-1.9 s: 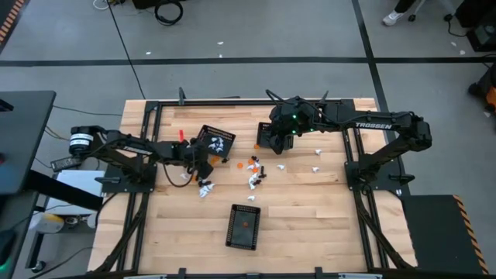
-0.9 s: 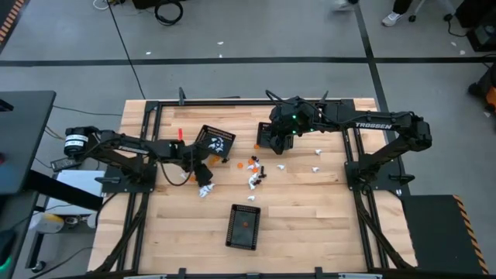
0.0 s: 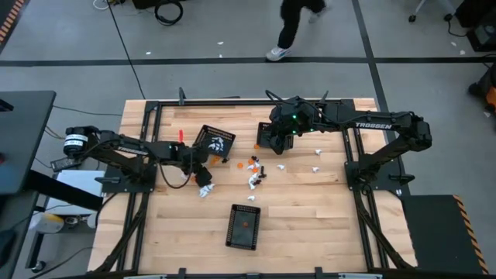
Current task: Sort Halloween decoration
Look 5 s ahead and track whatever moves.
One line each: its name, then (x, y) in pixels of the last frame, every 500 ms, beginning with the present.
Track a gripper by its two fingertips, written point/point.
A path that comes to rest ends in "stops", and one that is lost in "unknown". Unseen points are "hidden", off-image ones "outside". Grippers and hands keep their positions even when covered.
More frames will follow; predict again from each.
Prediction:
robot's left gripper: (202, 167)/(208, 174) (201, 170)/(205, 177) (201, 173)/(204, 176) (201, 172)/(204, 176) (203, 172)/(205, 176) (203, 170)/(205, 173) (204, 169)/(206, 171) (207, 166)/(209, 169) (217, 146)/(219, 148) (217, 164)/(218, 169) (220, 163)/(222, 172)

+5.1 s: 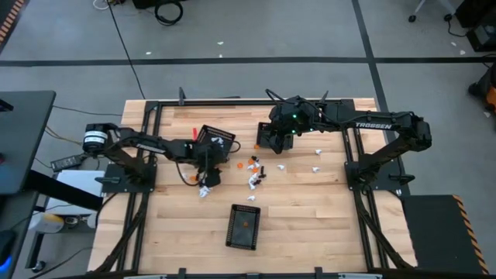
robot's left gripper: (220, 163)/(222, 172) (218, 165)/(220, 173) (211, 163)/(212, 172) (214, 165)/(215, 174) (212, 166)/(213, 174) (213, 170)/(213, 174) (215, 168)/(216, 172) stops

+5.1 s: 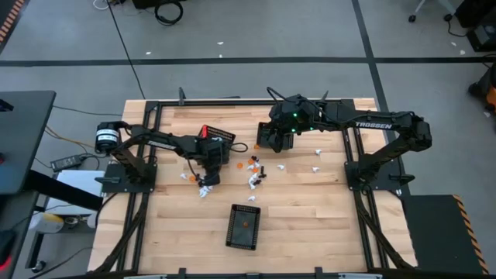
robot's left gripper: (217, 167)/(217, 171) (216, 166)/(216, 169) (216, 166)/(216, 171) (214, 166)/(215, 174) (217, 172)/(217, 176) (218, 173)/(218, 175) (218, 170)/(218, 173) (212, 172)/(213, 175) (216, 169)/(219, 177) (223, 171)/(225, 179) (228, 170)/(230, 179)
robot's right gripper: (260, 134)/(263, 128) (260, 133)/(263, 126) (260, 133)/(263, 127) (260, 133)/(263, 127) (260, 133)/(263, 127) (260, 133)/(263, 127) (260, 135)/(262, 129) (245, 167)/(246, 160) (242, 170)/(244, 161) (240, 170)/(242, 160) (242, 175)/(242, 167)

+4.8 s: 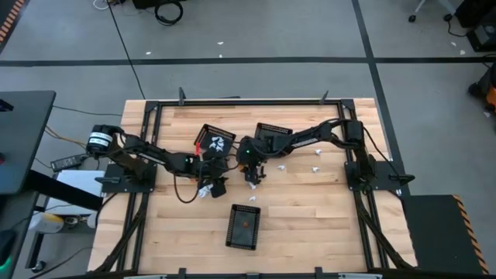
robot's left gripper: (227, 171)/(229, 179) (228, 170)/(230, 178) (230, 171)/(231, 179) (233, 172)/(234, 180) (233, 176)/(234, 182) (236, 178)/(237, 183) stops
robot's right gripper: (241, 173)/(241, 164) (243, 178)/(243, 169) (240, 176)/(239, 167) (240, 181)/(239, 173) stops

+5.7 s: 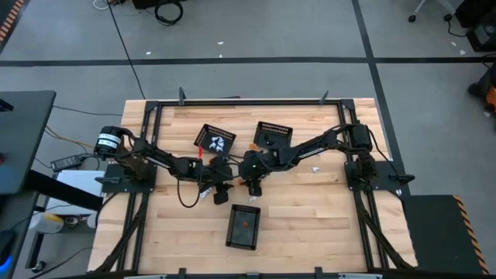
orange mini pumpkin: (241, 181) (241, 181) (240, 181) hidden (242, 190) hidden hidden hidden hidden (247, 217) (247, 217)
robot's left gripper: (233, 180)/(234, 187) (226, 182)/(227, 190) (224, 182)/(226, 189) (224, 182)/(225, 189) (219, 182)/(220, 190) (218, 180)/(217, 188) (218, 179)/(217, 188) (219, 178)/(218, 186) (215, 175)/(215, 183) (208, 171)/(208, 179) (210, 173)/(211, 181)
robot's right gripper: (240, 185)/(240, 175) (240, 186)/(239, 178) (240, 184)/(240, 179) (238, 183)/(238, 178) (240, 182)/(239, 177) (240, 219)/(238, 213) (238, 218)/(238, 212) (239, 218)/(237, 210) (239, 201)/(239, 193) (248, 172)/(249, 165) (247, 173)/(248, 166)

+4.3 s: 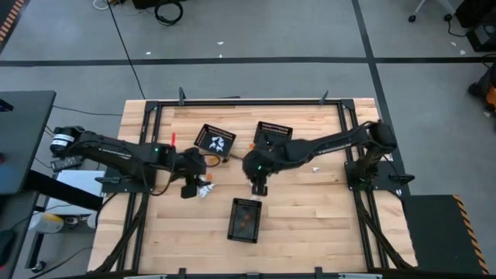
robot's left gripper: (205, 174)/(205, 182) (211, 172)/(211, 180) (210, 174)/(210, 181) (212, 176)/(212, 181) (216, 179)/(216, 184) (218, 181)/(217, 187) (218, 178)/(218, 189) (218, 184)/(218, 190) (220, 186)/(220, 190) (223, 186)/(223, 190) (220, 182)/(219, 192)
robot's right gripper: (247, 178)/(248, 170) (247, 173)/(248, 165) (246, 173)/(247, 166) (246, 173)/(247, 166) (250, 166)/(252, 159) stops

